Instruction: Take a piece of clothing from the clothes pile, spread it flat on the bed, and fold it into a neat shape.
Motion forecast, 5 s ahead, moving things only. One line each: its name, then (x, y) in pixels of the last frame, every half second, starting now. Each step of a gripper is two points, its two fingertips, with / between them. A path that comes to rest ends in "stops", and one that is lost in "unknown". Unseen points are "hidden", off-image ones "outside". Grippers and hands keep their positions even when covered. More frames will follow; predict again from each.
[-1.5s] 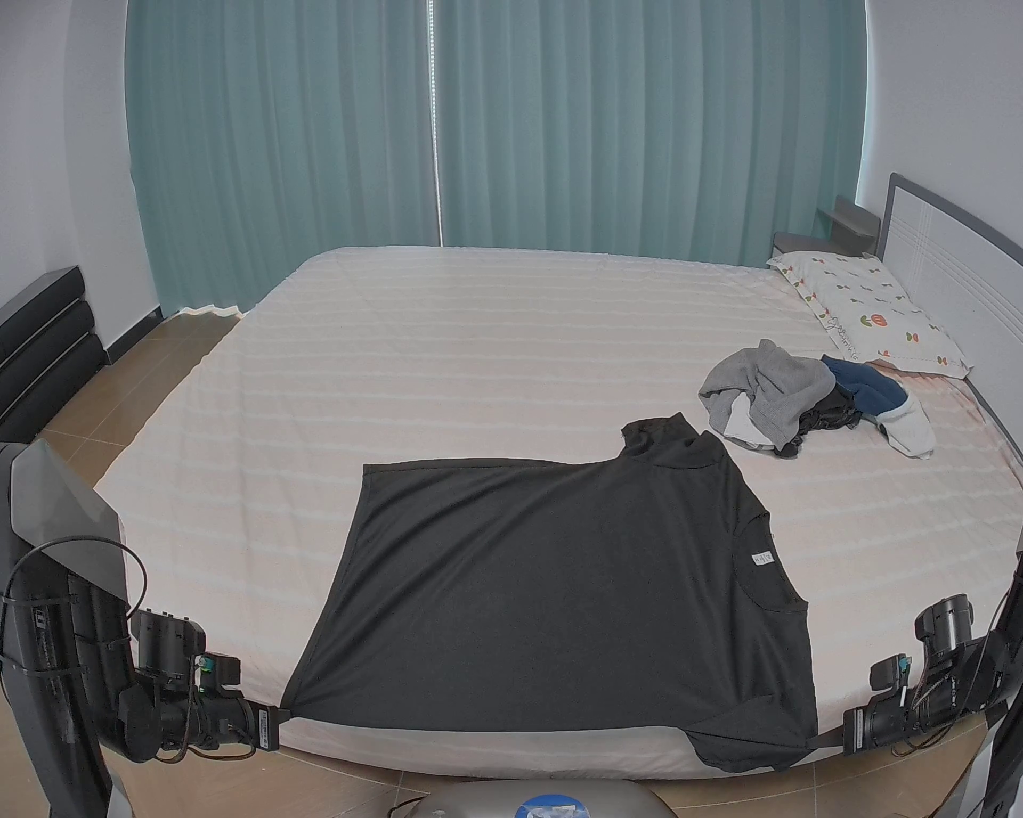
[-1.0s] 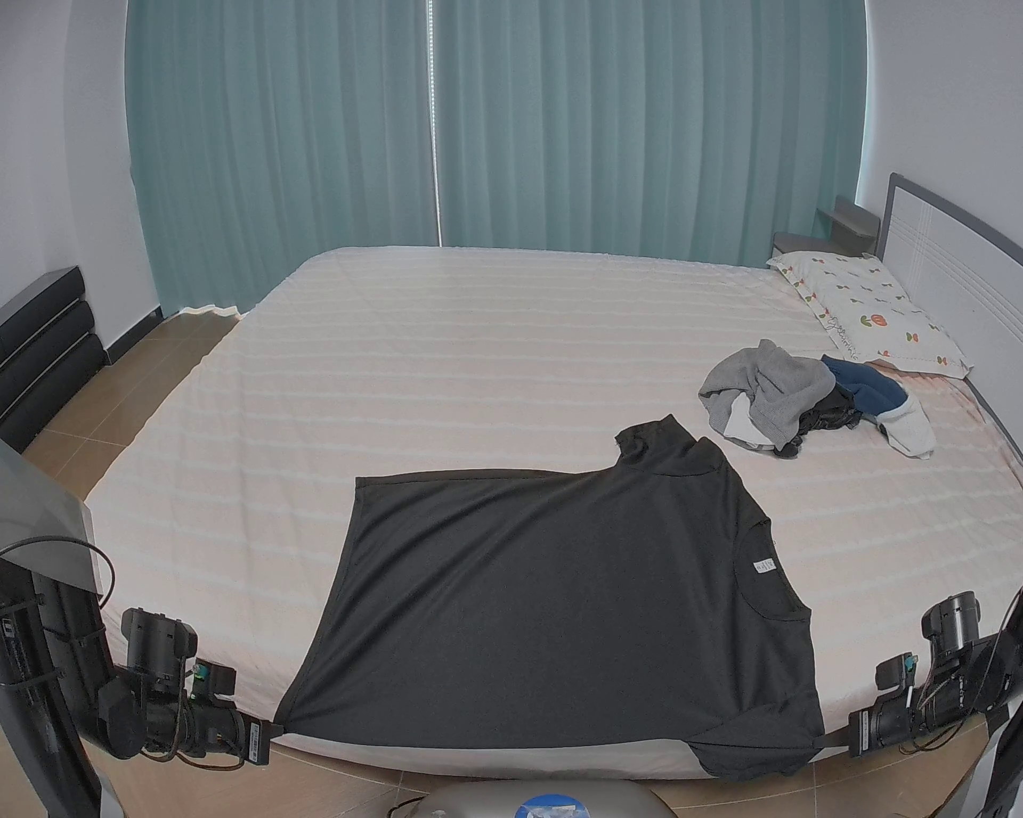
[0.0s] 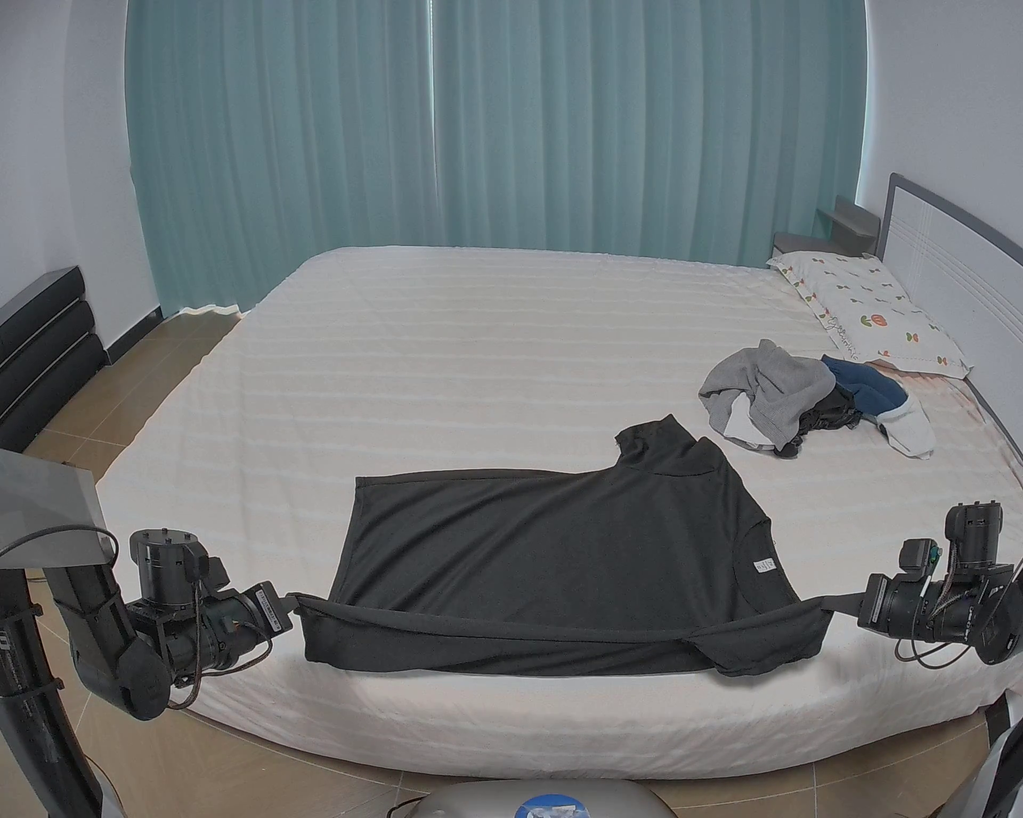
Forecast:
robot's left gripper: (292, 604)/(295, 603) (309, 580)/(311, 578) (322, 569)/(325, 567) (305, 563)/(308, 561) (287, 587)/(291, 585) (302, 558)/(305, 556) (320, 556)/(323, 554) (331, 561)/(336, 557) (309, 576)/(347, 531) (286, 579)/(317, 524) (288, 580)/(318, 523)
robot's right gripper: (828, 596)/(830, 597) (820, 570)/(822, 571) (807, 538)/(809, 540) (813, 556)/(814, 558) (819, 594)/(821, 594) (820, 556)/(822, 557) (807, 547)/(809, 548) (784, 559)/(788, 562) (781, 521)/(808, 559) (794, 524)/(819, 565) (798, 539)/(821, 583)

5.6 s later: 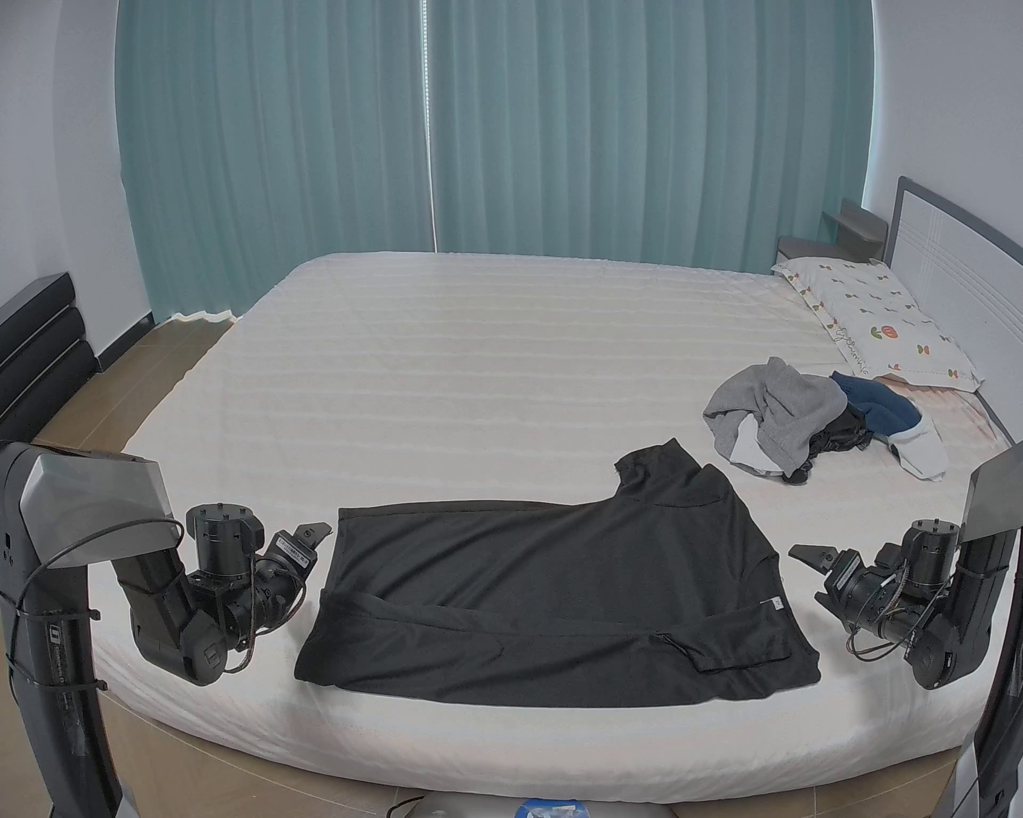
robot's left gripper: (296, 586)/(327, 531) (306, 600)/(350, 556) (313, 612)/(360, 578) (315, 608)/(361, 573) (321, 617)/(367, 587) (327, 610)/(330, 608) (314, 606)/(317, 605) (303, 611)/(306, 609) stops
robot's right gripper: (795, 545)/(819, 589) (794, 548)/(818, 591) (793, 549)/(817, 592) (793, 549)/(817, 592) (791, 549)/(816, 593) (792, 550)/(816, 593) (790, 549)/(816, 591) (765, 558)/(800, 582) (740, 578)/(777, 594) (733, 585)/(770, 601) (755, 600)/(758, 601)

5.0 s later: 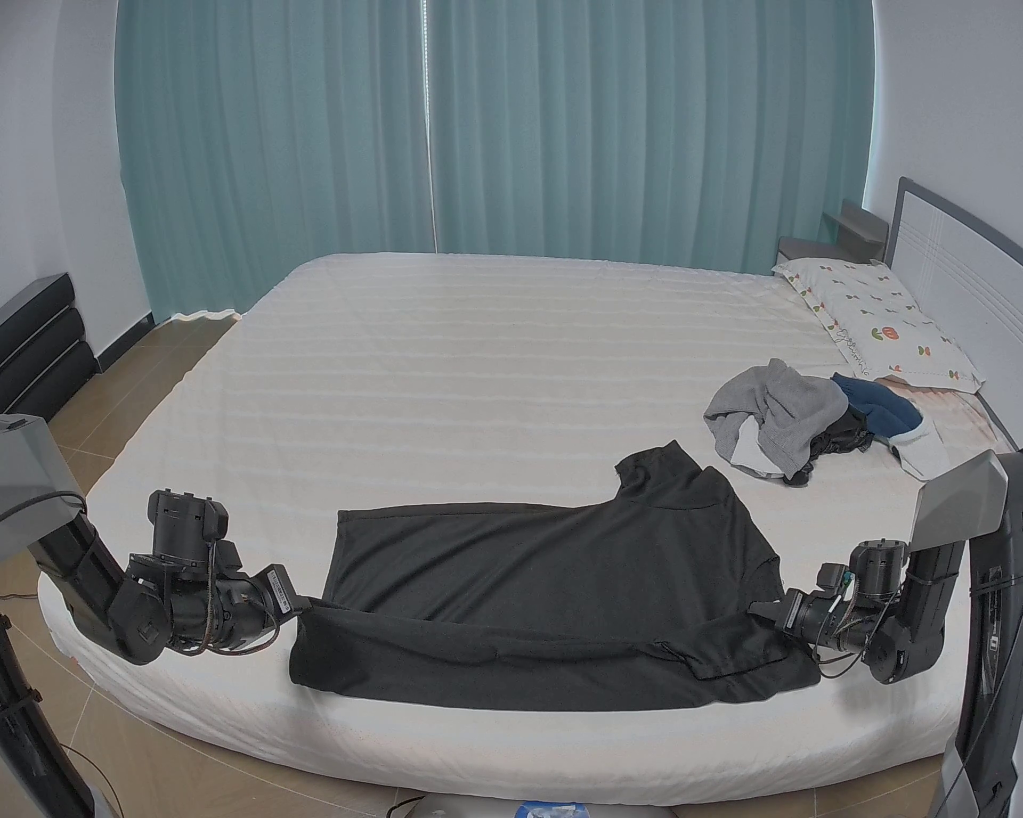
robot's left gripper: (303, 608)/(307, 606) (303, 608)/(306, 606) (294, 617)/(298, 615) (277, 633)/(281, 632) (267, 669)/(271, 669) (266, 681)/(271, 681) (285, 632)/(289, 630) (313, 614)/(316, 613) (327, 622)/(331, 621) (320, 617)/(324, 615) (306, 601)/(309, 599)
robot's right gripper: (755, 600)/(758, 601) (772, 594)/(773, 595) (810, 597)/(811, 598) (841, 597)/(842, 598) (844, 626)/(845, 627) (845, 640)/(847, 641) (829, 599)/(831, 599) (805, 582)/(806, 583) (789, 588)/(791, 589) (790, 562)/(792, 563) (792, 561)/(794, 562)

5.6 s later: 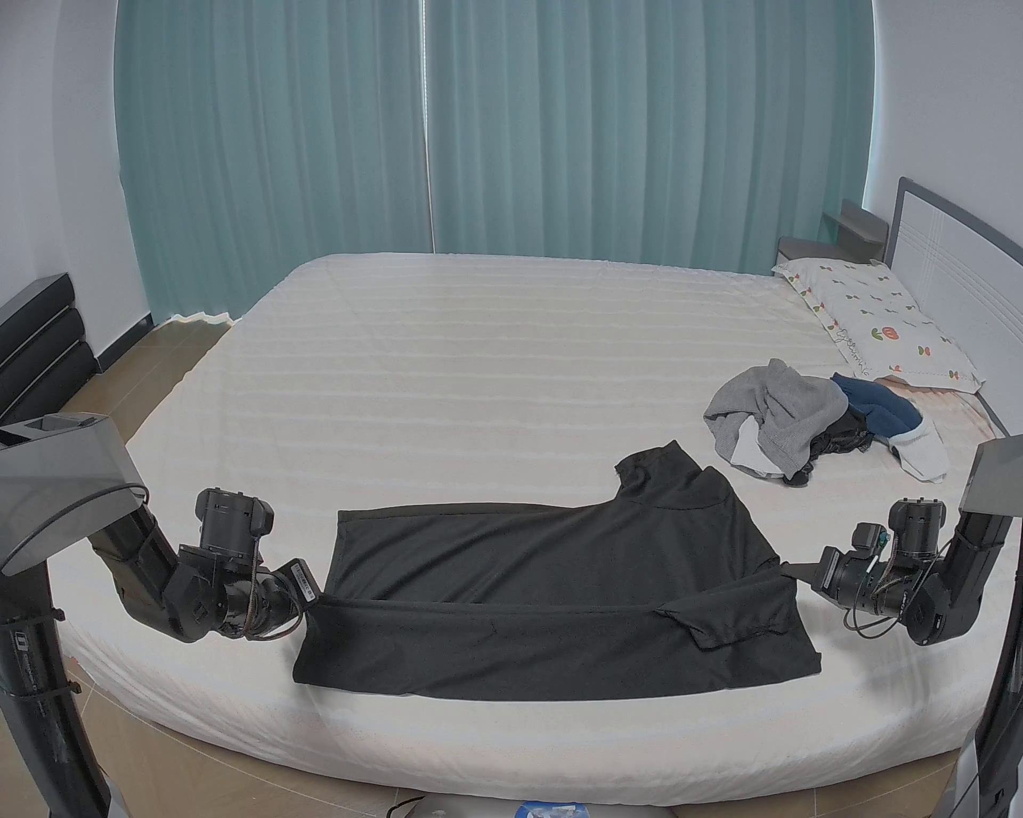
black t-shirt: (567, 596) (567, 596) (567, 596) (565, 596) (555, 599) (545, 602) (555, 603) (564, 607) stops
robot's left gripper: (306, 601)/(310, 599) (314, 606)/(318, 604) (288, 622)/(341, 584) (291, 613)/(337, 564) (293, 609)/(339, 559) (292, 603)/(337, 552) (291, 603)/(336, 552) (293, 599)/(336, 546) (294, 570)/(336, 516) (301, 527)/(344, 481) (327, 529)/(369, 489)
robot's right gripper: (788, 562)/(790, 563) (776, 565)/(778, 566) (768, 541)/(797, 569) (802, 547)/(824, 586) (799, 551)/(822, 591) (796, 558)/(819, 597) (795, 559)/(818, 598) (794, 560)/(817, 599) (790, 563)/(813, 603) (786, 569)/(809, 608) (784, 572)/(805, 614)

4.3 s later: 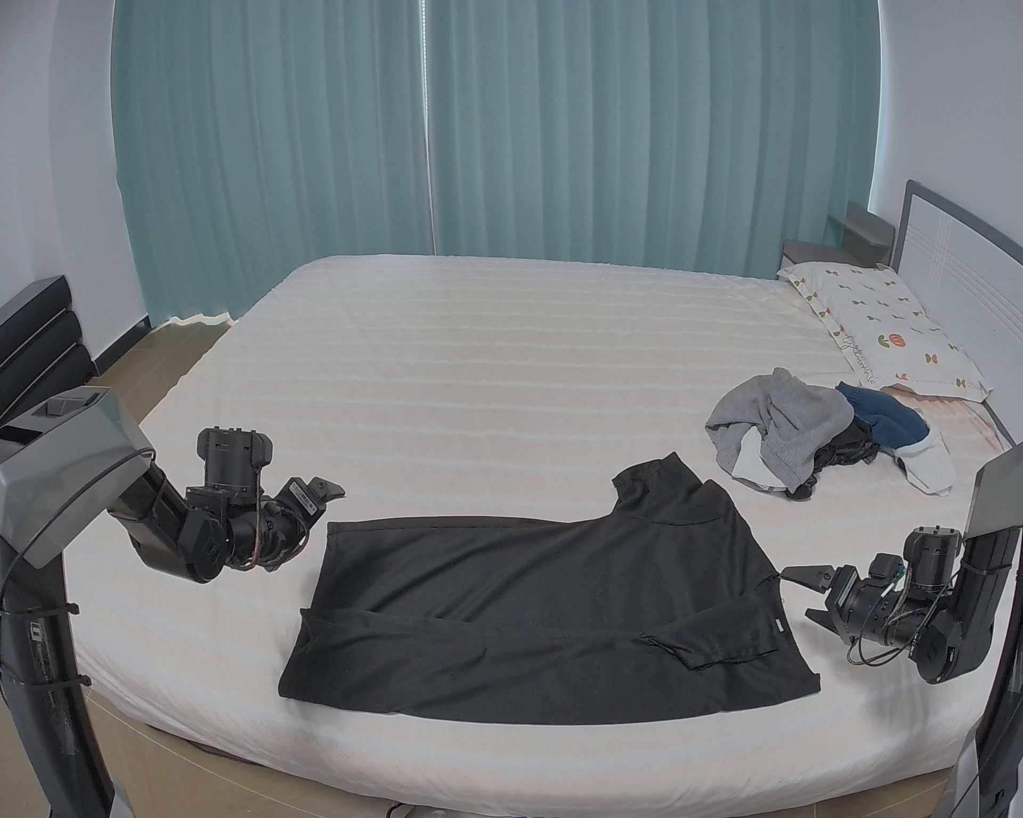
robot's left gripper: (297, 545)/(339, 495) (318, 519)/(361, 478) (327, 537)/(370, 498) (319, 547)/(363, 508) (319, 549)/(365, 512) (327, 516)/(329, 514) (312, 499)/(315, 496) stops
robot's right gripper: (787, 566)/(810, 605) (784, 573)/(806, 612) (784, 572)/(804, 614) (784, 572)/(804, 614) (783, 573)/(804, 615) (783, 572)/(804, 614) (767, 544)/(789, 583) (723, 462)/(760, 498) (692, 448)/(737, 476) (694, 464)/(721, 480) (714, 469)/(717, 471)

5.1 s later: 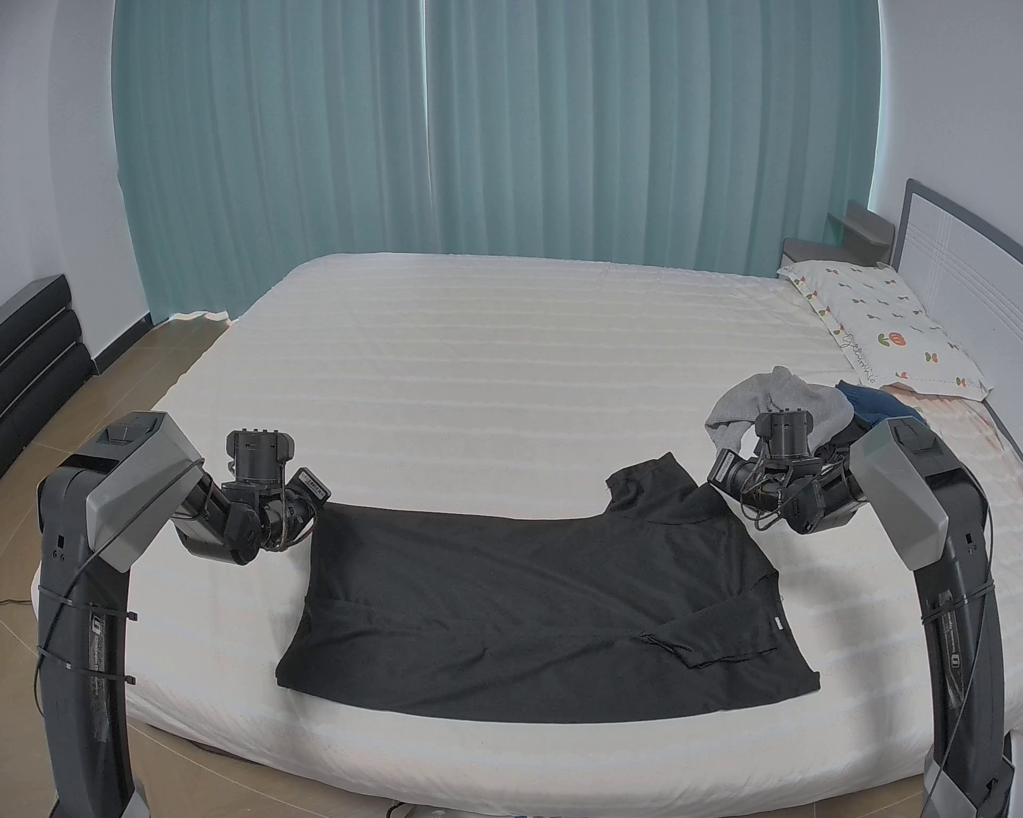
black t-shirt: (555, 607) (555, 607) (555, 607) (554, 605) (552, 601) (550, 600) (549, 604) (547, 618) (549, 633) stops
robot's left gripper: (312, 505)/(314, 502) (312, 502)/(314, 500) (312, 502)/(314, 500) (311, 503)/(313, 501) (307, 497)/(309, 495) (304, 491)/(306, 488) (304, 502)/(307, 500) (297, 521)/(299, 519) (291, 573)/(294, 572) (305, 615)/(308, 614) (267, 621)/(327, 599)
robot's right gripper: (716, 469)/(718, 471) (699, 460)/(734, 483) (690, 471)/(730, 494) (716, 481)/(719, 482) (730, 454)/(732, 456) (740, 450)/(742, 452) (743, 469)/(745, 471) (756, 502)/(758, 504) (768, 558)/(771, 559) (774, 590)/(776, 590) (757, 558)/(796, 582)

